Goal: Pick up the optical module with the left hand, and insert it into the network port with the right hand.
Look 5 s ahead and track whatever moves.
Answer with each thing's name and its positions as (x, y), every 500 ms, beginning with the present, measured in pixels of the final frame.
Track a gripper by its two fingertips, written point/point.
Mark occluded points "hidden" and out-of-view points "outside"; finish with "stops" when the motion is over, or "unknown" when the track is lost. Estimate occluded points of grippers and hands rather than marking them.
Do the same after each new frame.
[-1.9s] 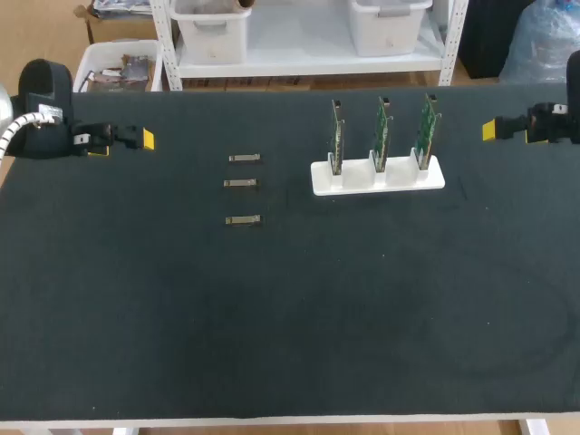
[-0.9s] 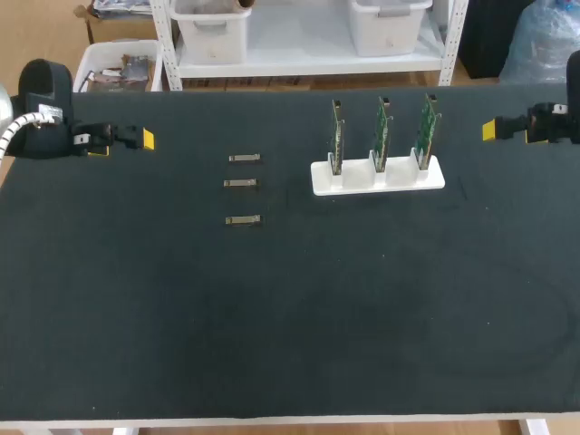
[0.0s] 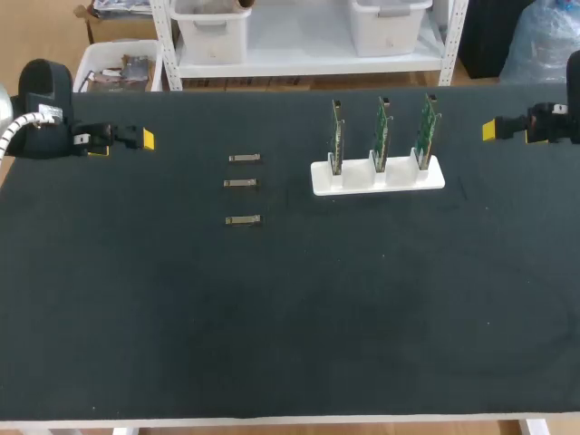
robot's left gripper: (106, 149)/(148, 143) (106, 149)/(148, 143) (106, 149)/(148, 143) (108, 147)/(150, 144) (116, 136)/(154, 154) (147, 97)/(172, 135) (177, 85)/(180, 130) (201, 87)/(194, 131) (206, 98)/(197, 137) (228, 112)/(220, 149) (229, 128)/(228, 164)

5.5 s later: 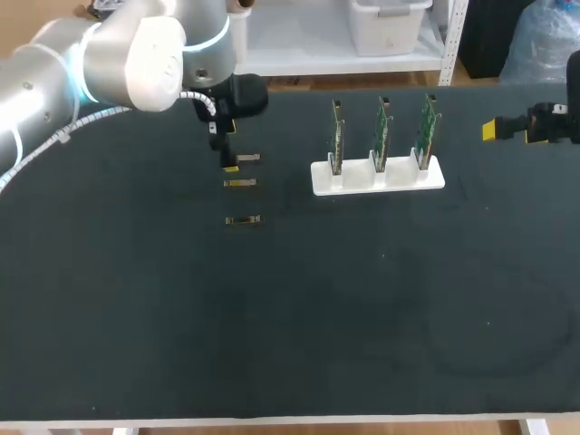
small metal optical module: (245, 158) (245, 158) (245, 158) (245, 158) (245, 158) (245, 146) (246, 114) (240, 73) (217, 40) (214, 33) (215, 31)
robot's left gripper: (230, 131)/(232, 167) (235, 132)/(236, 168) (232, 137)/(234, 171) (232, 141)/(234, 175) (235, 154)/(235, 169) (235, 155)/(235, 160) (236, 119)/(238, 124) (228, 85)/(231, 88) (216, 59)/(219, 59) (209, 53)/(213, 55) (208, 51)/(212, 53)

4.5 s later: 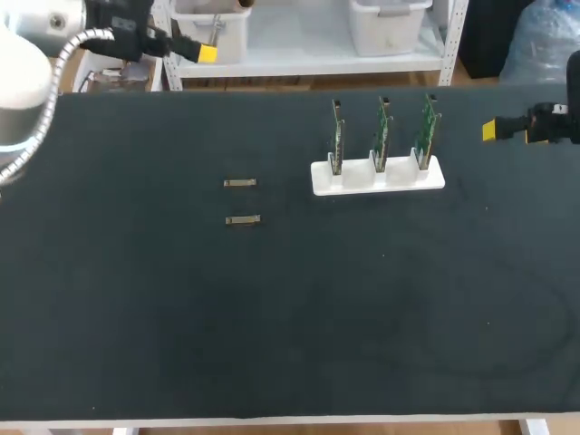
small metal optical module: (214, 33) (215, 31) (214, 31) (223, 30) (259, 32) (295, 35) (316, 32) (328, 26) stops
robot's left gripper: (209, 53)/(213, 55) (208, 51)/(212, 53) (215, 56)/(218, 58) (223, 41)/(225, 44) (261, 34)/(262, 39) (294, 51)/(296, 55) (316, 49)/(317, 54) (327, 43)/(327, 48) (331, 41)/(332, 46) stops

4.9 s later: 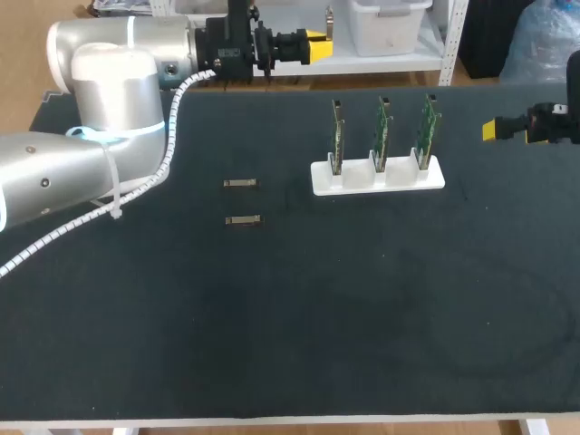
small metal optical module: (329, 24) (336, 29) (343, 33) stops
robot's left gripper: (330, 42)/(331, 47) (336, 47)/(337, 52) (342, 51)/(343, 55) stops
robot's right gripper: (487, 135)/(527, 138) (487, 135)/(527, 138) (487, 135)/(527, 138) (487, 135)/(527, 138) (480, 135)/(520, 134) (478, 101)/(511, 92) (467, 75)/(483, 55) (443, 62)/(446, 48) (446, 57)/(440, 51) (442, 48)/(427, 34) (410, 42)/(393, 22)

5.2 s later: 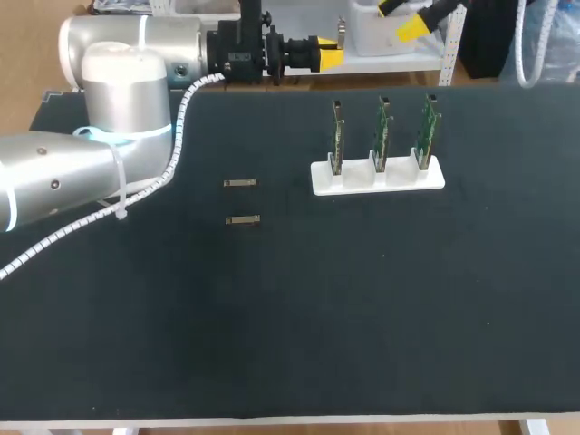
small metal optical module: (342, 33) (342, 33) (342, 33) (342, 33) (342, 33) (342, 33) (342, 34) (344, 38) (345, 41) (346, 45) (346, 48)
robot's left gripper: (340, 50)/(341, 55) (340, 50)/(341, 55) (340, 50)/(341, 55) (340, 50)/(341, 55) (340, 50)/(341, 55) (340, 50)/(341, 55) (341, 51)/(342, 55) (340, 49)/(342, 56) (336, 43)/(343, 74) (318, 46)/(322, 80) (309, 58)/(313, 91)
robot's right gripper: (396, 36)/(379, 11) (372, 31)/(360, 2) (357, 32)/(349, 0) (341, 41)/(333, 10) (338, 44)/(328, 13) (341, 45)/(330, 16) (337, 35)/(335, 29) (338, 35)/(336, 30) (340, 33)/(338, 29) stops

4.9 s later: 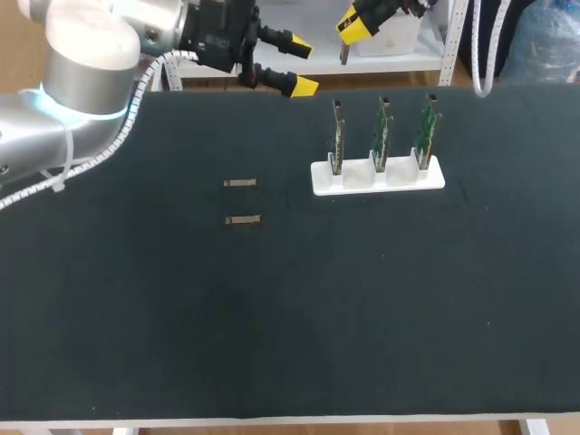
small metal optical module: (346, 48) (347, 49) (346, 50) (345, 51) (347, 52) (348, 54) (348, 63) (343, 76) (339, 84) stops
robot's left gripper: (310, 54)/(314, 87) (302, 64)/(306, 97) (306, 73)/(309, 106) (306, 77)/(310, 109) (306, 74)/(310, 107) stops
robot's right gripper: (342, 37)/(340, 32) (343, 39)/(341, 34) (341, 40)/(339, 35) (341, 40)/(339, 36) (342, 41)/(340, 37) (344, 42)/(342, 37) (343, 55)/(341, 51) (339, 71)/(336, 67) (334, 78)/(332, 73) stops

